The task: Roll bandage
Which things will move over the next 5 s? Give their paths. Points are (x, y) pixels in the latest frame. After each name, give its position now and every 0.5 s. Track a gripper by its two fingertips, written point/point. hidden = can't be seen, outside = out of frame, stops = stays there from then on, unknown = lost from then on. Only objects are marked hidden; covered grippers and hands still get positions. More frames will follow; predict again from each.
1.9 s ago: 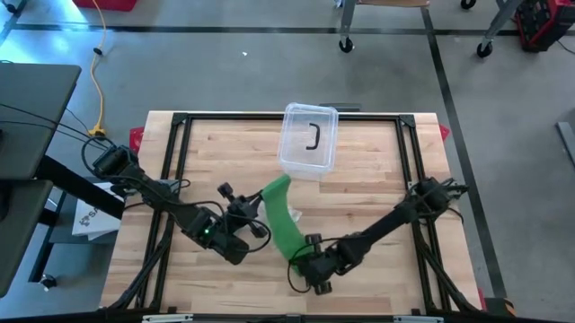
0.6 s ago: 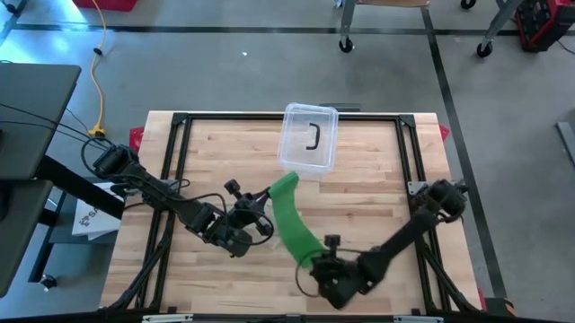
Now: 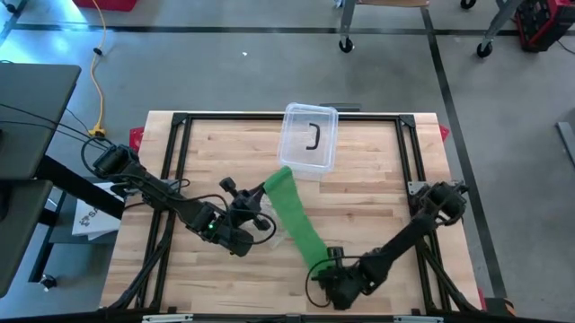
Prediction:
green bandage: (296, 222) (293, 223) (295, 241) (291, 254) (292, 261) (292, 263) (293, 264) (290, 268) (283, 271) (285, 262) (283, 260)
robot's left gripper: (266, 185)/(266, 185) (270, 191)/(270, 191) (275, 224)/(275, 224) (275, 244)/(275, 244) (275, 246)/(275, 246) (275, 247)/(275, 248) (273, 241)/(273, 241) (270, 255)/(270, 256) (266, 272)/(266, 272) (269, 252)/(269, 253) (268, 245)/(268, 245)
robot's right gripper: (324, 279)/(324, 279) (317, 274)/(317, 274) (337, 269)/(337, 269) (317, 262)/(320, 249) (299, 284)/(299, 268) (297, 271)/(297, 270) (310, 290)/(310, 290) (303, 276)/(303, 276) (306, 262)/(306, 262) (305, 263)/(306, 255) (306, 270)/(307, 256)

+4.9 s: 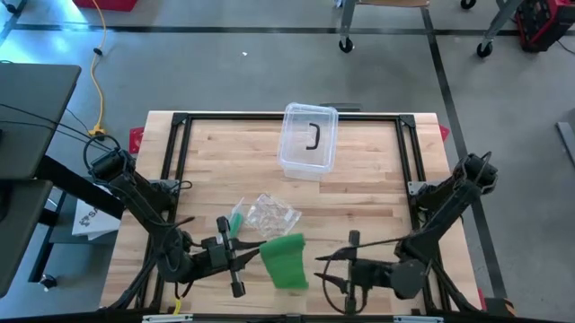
green bandage: (284, 260) (282, 258) (281, 260) (284, 267) (293, 270) (292, 267) (289, 262) (286, 260) (284, 263) (284, 269) (283, 271)
robot's left gripper: (267, 245)/(268, 245) (267, 247)/(267, 247) (268, 249)/(268, 250) (269, 252)/(269, 253) (270, 253)/(270, 253) (270, 234)/(270, 234) (268, 232)/(268, 232) (268, 258)/(268, 258) (261, 245)/(262, 245) (256, 250)/(256, 251) (261, 268)/(261, 268)
robot's right gripper: (314, 272)/(315, 259) (288, 266)/(288, 253) (299, 261)/(301, 248) (285, 280)/(284, 275) (310, 276)/(310, 276) (322, 311)/(322, 311) (316, 308)/(316, 308) (295, 265)/(295, 265) (304, 294)/(304, 294) (305, 286)/(305, 286) (293, 250)/(293, 250)

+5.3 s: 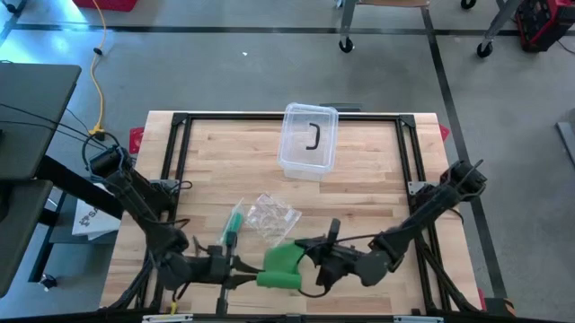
green bandage: (281, 268) (292, 268) (293, 256) (293, 249) (298, 250) (298, 251) (298, 257) (298, 257) (299, 255) (305, 255) (313, 248)
robot's left gripper: (265, 276)/(265, 276) (280, 272)/(280, 272) (278, 264)/(278, 265) (273, 257)/(273, 257) (273, 254)/(273, 254) (277, 258)/(277, 258) (278, 264)/(278, 264) (278, 262)/(278, 262) (276, 256)/(276, 264) (271, 233)/(275, 240) (278, 221)/(280, 227)
robot's right gripper: (295, 242)/(295, 242) (298, 251)/(298, 251) (299, 236)/(299, 236) (306, 234)/(307, 224) (327, 249)/(329, 237) (316, 263)/(317, 249) (308, 267)/(308, 253) (303, 263)/(303, 251) (308, 253)/(309, 252) (316, 262)/(316, 262) (336, 234)/(336, 233)

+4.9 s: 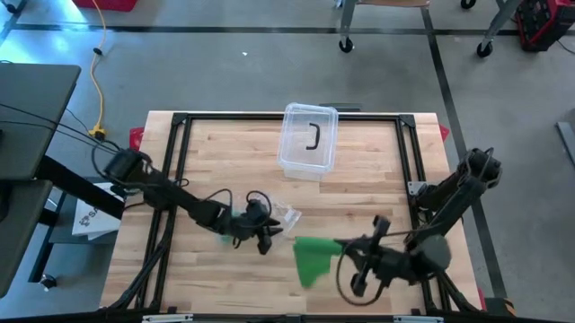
green bandage: (314, 257) (306, 212) (310, 241) (314, 270) (316, 270) (314, 246) (309, 233) (306, 224) (302, 227) (307, 235) (316, 240)
clear plastic box with black handle: (308, 141) (308, 141) (308, 141) (308, 141) (308, 141) (308, 141) (308, 141) (308, 141) (308, 141) (309, 141) (319, 148)
small bag with teal items: (234, 224) hidden hidden (240, 229) (249, 231) stops
robot's left gripper: (280, 224)/(282, 230) (272, 219)/(274, 224) (276, 230)/(277, 235) (300, 221)/(302, 226) (309, 224)/(310, 229) (307, 201)/(307, 201) (310, 208)/(310, 208) (303, 162)/(303, 162) (285, 116)/(285, 116) (282, 130)/(282, 130) (303, 166)/(303, 166)
robot's right gripper: (333, 245)/(333, 244) (320, 196)/(320, 196) (317, 291)/(317, 291) (324, 296)/(324, 296) (330, 299)/(330, 299) (329, 279)/(329, 279) (324, 254)/(324, 254) (322, 263)/(322, 263) (327, 299)/(327, 299) (332, 303)/(332, 303) (341, 294)/(341, 294)

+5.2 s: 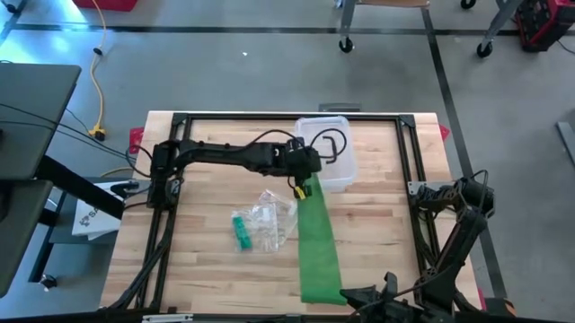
green bandage: (319, 242) (318, 250) (317, 258) (320, 247) (314, 276) (315, 288) (318, 285) (318, 282) (319, 282) (319, 281) (316, 277)
clear plastic box with black handle: (326, 153) (325, 155) (324, 156) (335, 144) stops
robot's left gripper: (309, 170)/(309, 170) (307, 155)/(307, 155) (312, 201)/(312, 201) (317, 180)/(317, 180) (315, 234)/(314, 235) (310, 221)/(310, 232) (297, 265)/(297, 275) (307, 275)/(306, 290) (319, 270)/(320, 288) (307, 283)/(307, 285) (279, 252)/(280, 262)
robot's right gripper: (341, 294)/(341, 294) (338, 291)/(338, 291) (343, 297)/(343, 297) (341, 295)/(341, 295) (340, 294)/(340, 294) (341, 291)/(341, 291) (347, 287)/(347, 287) (339, 280)/(339, 280) (340, 281)/(340, 281) (342, 275)/(342, 275) (338, 270)/(338, 270)

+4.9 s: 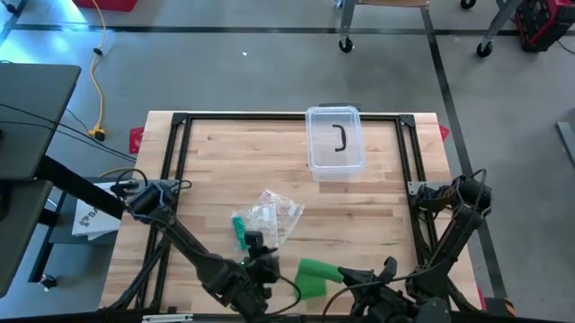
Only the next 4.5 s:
robot's left gripper: (277, 248)/(278, 255) (291, 266)/(296, 287) (315, 266)/(320, 289) (329, 276)/(330, 286) (332, 294)/(332, 295) (331, 305)/(331, 305) (335, 299)/(335, 299) (329, 278)/(328, 287) (324, 272)/(321, 291) (312, 273)/(307, 293)
robot's right gripper: (338, 270)/(338, 270) (338, 270)/(338, 270) (339, 272)/(339, 272) (341, 274)/(341, 274) (340, 274)/(340, 274) (343, 273)/(343, 273) (343, 272)/(343, 272) (345, 279)/(345, 279) (346, 283)/(346, 283) (347, 284)/(347, 284)

